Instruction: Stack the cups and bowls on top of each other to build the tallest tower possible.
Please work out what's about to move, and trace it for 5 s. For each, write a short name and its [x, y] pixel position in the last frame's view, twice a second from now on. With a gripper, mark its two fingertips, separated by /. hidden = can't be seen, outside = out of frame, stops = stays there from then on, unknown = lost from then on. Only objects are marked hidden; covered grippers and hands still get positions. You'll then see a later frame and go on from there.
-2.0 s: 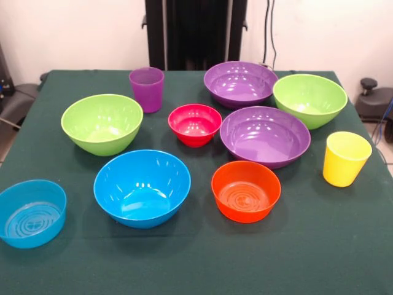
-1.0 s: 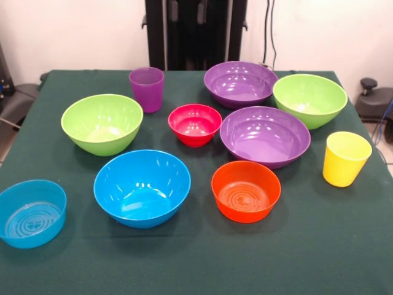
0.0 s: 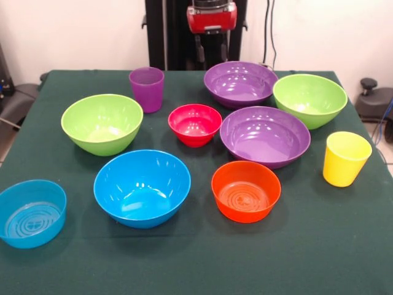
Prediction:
gripper: [225, 59]/[207, 60] [230, 65]/[213, 67] [233, 67]/[216, 69] [234, 67]/[217, 68] [230, 71]/[212, 72] [225, 86]/[205, 86] [215, 107]/[194, 107] [203, 114]/[182, 115] [182, 112]/[161, 112] [172, 109]/[151, 109] [181, 112]/[160, 113]

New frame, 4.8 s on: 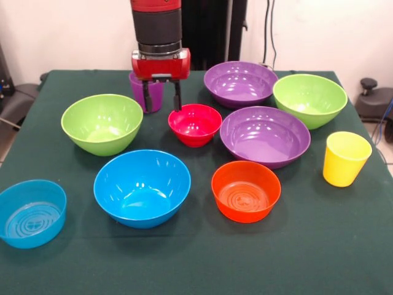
gripper: [178, 111]/[157, 112] [187, 115]/[167, 116] [198, 124]/[179, 125] [204, 127]/[186, 129] [206, 127]/[187, 129] [207, 119]/[188, 121] [208, 112]/[187, 114] [205, 109]/[184, 110] [205, 109]/[184, 110] [212, 105]/[191, 106] [228, 102]/[206, 103]

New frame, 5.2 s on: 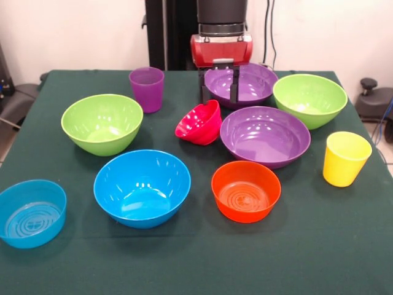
small red bowl: [199, 124] [199, 124] [199, 124] [199, 124] [199, 124] [194, 117] [197, 116] [197, 116] [196, 112] [201, 99] [187, 116]
shallow purple bowl: [265, 137] [265, 137] [265, 137] [265, 137] [265, 137] [256, 134] [261, 126] [262, 124] [261, 125] [258, 123] [249, 126]
gripper: [233, 102]/[211, 103] [230, 102]/[208, 103] [226, 105]/[205, 105] [231, 110]/[210, 110] [230, 118]/[210, 118] [231, 120]/[212, 121] [221, 123]/[220, 123] [221, 123]/[220, 123] [220, 121]/[220, 121] [225, 106]/[225, 106] [234, 96]/[229, 96]

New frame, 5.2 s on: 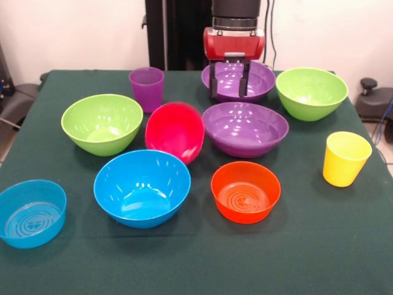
small red bowl: [175, 133] [170, 137] stops
gripper: [241, 96]/[219, 96] [238, 96]/[216, 96] [237, 96]/[215, 96] [220, 100]/[198, 99] [212, 107]/[191, 106] [211, 110]/[190, 111] [224, 102]/[203, 107] [239, 56]/[223, 67] [268, 36]/[265, 47] [289, 43]/[291, 55] [248, 50]/[253, 62]

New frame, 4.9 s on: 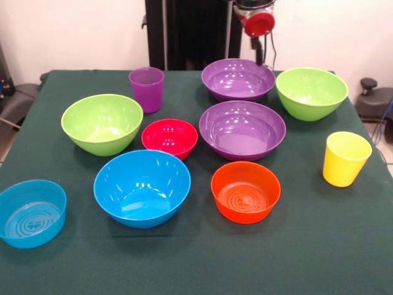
small red bowl: [170, 140] [170, 140] [170, 140] [170, 140] [170, 140] [170, 140] [172, 138] [173, 127] [169, 127] [164, 129] [159, 131]
gripper: [255, 48]/[260, 60] [234, 64]/[242, 75] [215, 81]/[223, 92] [201, 91]/[206, 103] [185, 100]/[189, 113] [178, 109]/[184, 122] [171, 113]/[178, 125] [166, 114]/[172, 126] [161, 112]/[168, 123] [152, 96]/[158, 108] [149, 87]/[154, 99]

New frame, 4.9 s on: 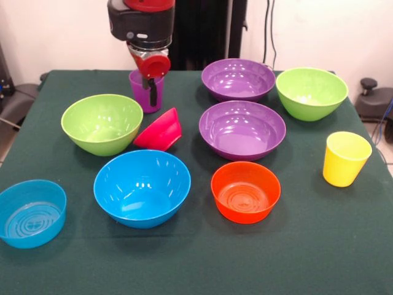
gripper: [149, 88]/[154, 101] [156, 84]/[162, 96] [168, 83]/[174, 94] [179, 82]/[186, 94] [191, 86]/[199, 98] [193, 96]/[208, 104] [185, 98]/[203, 103] [172, 91]/[190, 97] [157, 101]/[176, 107] [154, 113]/[174, 118] [156, 117]/[176, 121]

